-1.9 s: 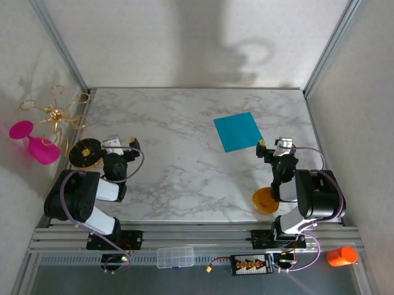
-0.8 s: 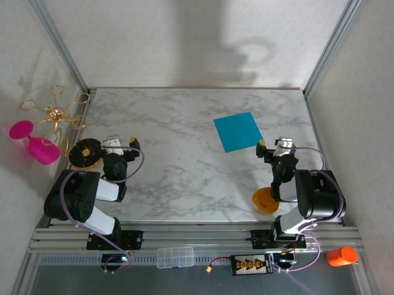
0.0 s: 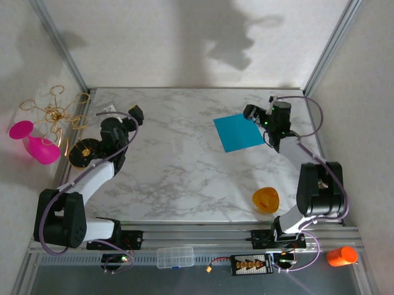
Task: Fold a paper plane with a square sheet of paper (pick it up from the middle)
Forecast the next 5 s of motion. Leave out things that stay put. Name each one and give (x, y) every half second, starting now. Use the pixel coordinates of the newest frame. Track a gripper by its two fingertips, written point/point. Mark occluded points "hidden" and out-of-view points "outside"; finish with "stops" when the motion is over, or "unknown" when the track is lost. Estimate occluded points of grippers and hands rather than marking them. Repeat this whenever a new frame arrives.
teal square paper sheet: (239, 132) (239, 132) (218, 144) (202, 154) (199, 155) (197, 155) (192, 156) (190, 158) stops
robot's left gripper: (115, 116)/(135, 107) (136, 128)/(151, 118) (140, 132)/(155, 122) (142, 137)/(156, 126) (160, 141)/(174, 135) (171, 147)/(185, 142) (167, 149)/(181, 143) (167, 152)/(184, 145) (178, 157)/(196, 152) stops
robot's right gripper: (248, 109)/(265, 116) (233, 118)/(248, 127) (226, 122)/(241, 132) (197, 137)/(211, 150) (206, 134)/(220, 142) (205, 141)/(219, 146) (193, 144)/(204, 144) (202, 127)/(219, 129) (221, 127)/(239, 133) (220, 130)/(237, 136) (220, 131)/(237, 138)

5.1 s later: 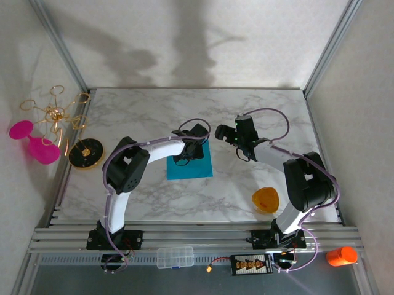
teal square paper sheet: (189, 159) (189, 159) (189, 159) (197, 156) (198, 157) (196, 158) stops
robot's left gripper: (180, 157)/(196, 154) (180, 156)/(195, 154) (185, 156)/(193, 155) (198, 143)/(201, 141) (191, 155)/(193, 153) (188, 156)/(191, 155) (182, 160)/(189, 157) (182, 163)/(191, 159) (184, 163)/(188, 160) stops
robot's right gripper: (220, 131)/(237, 138) (220, 131)/(237, 138) (220, 131)/(237, 138) (220, 129)/(237, 136) (210, 139)/(219, 142) (200, 157)/(201, 157) (199, 159)/(200, 159) (199, 158)/(200, 159) (198, 151)/(204, 154) (205, 149)/(212, 153) (205, 150)/(211, 154)

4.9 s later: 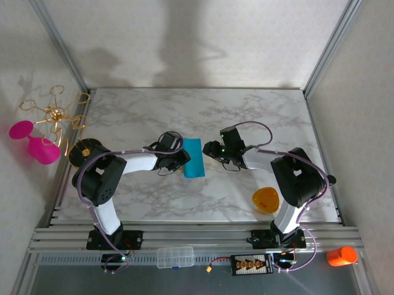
robot's left gripper: (183, 163)/(187, 160) (182, 163)/(187, 160) (182, 164)/(187, 160) (182, 164)/(187, 161) (183, 165)/(187, 161) (183, 165)/(187, 161) (183, 163)/(188, 159) (176, 150)/(181, 147) (189, 153)/(191, 152) (188, 157)/(190, 156) (187, 158)/(189, 156)
robot's right gripper: (205, 151)/(212, 154) (204, 150)/(211, 154) (204, 151)/(211, 155) (198, 155)/(202, 157) (194, 154)/(196, 155) (194, 155)/(196, 156) stops

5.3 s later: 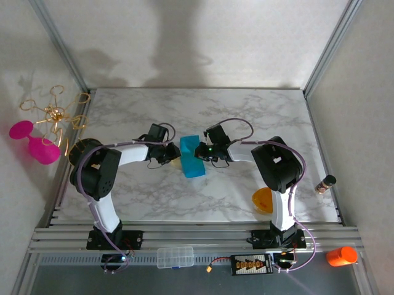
robot's left gripper: (177, 157)/(180, 156) (189, 151)/(191, 150) (185, 163)/(187, 162) (183, 157)/(185, 156) (180, 161)/(182, 160) (184, 159)/(186, 158) (184, 166)/(186, 165) (181, 165)/(183, 163) (185, 169)/(187, 168) (181, 173)/(183, 171) (185, 171)/(187, 170)

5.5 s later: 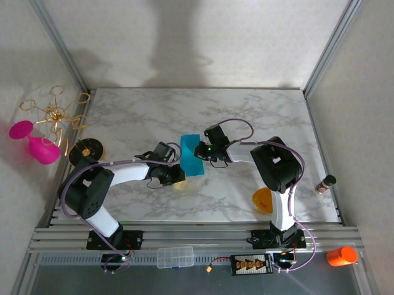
robot's left gripper: (182, 180)/(184, 179) (188, 152)/(190, 151) (190, 156)/(192, 155) (182, 154)/(184, 153) (187, 145)/(188, 144) (186, 148)/(187, 147) (181, 141)/(182, 140) (185, 146)/(186, 145) (175, 140)/(175, 140) (183, 143)/(184, 143) (183, 149)/(184, 149)

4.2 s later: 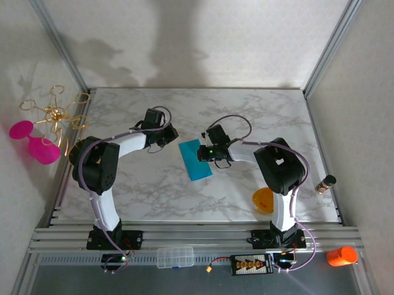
robot's left gripper: (177, 136)/(177, 136) (183, 147)/(184, 146) (184, 149)/(184, 149) (184, 149)/(184, 149) (184, 149)/(184, 149) (184, 148)/(184, 148) (184, 137)/(189, 134) (174, 146)/(181, 141) (185, 148)/(189, 145) stops
robot's right gripper: (200, 158)/(200, 158) (200, 158)/(200, 158) (199, 158)/(199, 158) (184, 165)/(185, 165) (186, 169)/(186, 169) (193, 182)/(193, 182) (199, 154)/(199, 154) (197, 155)/(200, 155) (198, 151)/(204, 154) (205, 160)/(213, 164) (203, 164)/(210, 168)

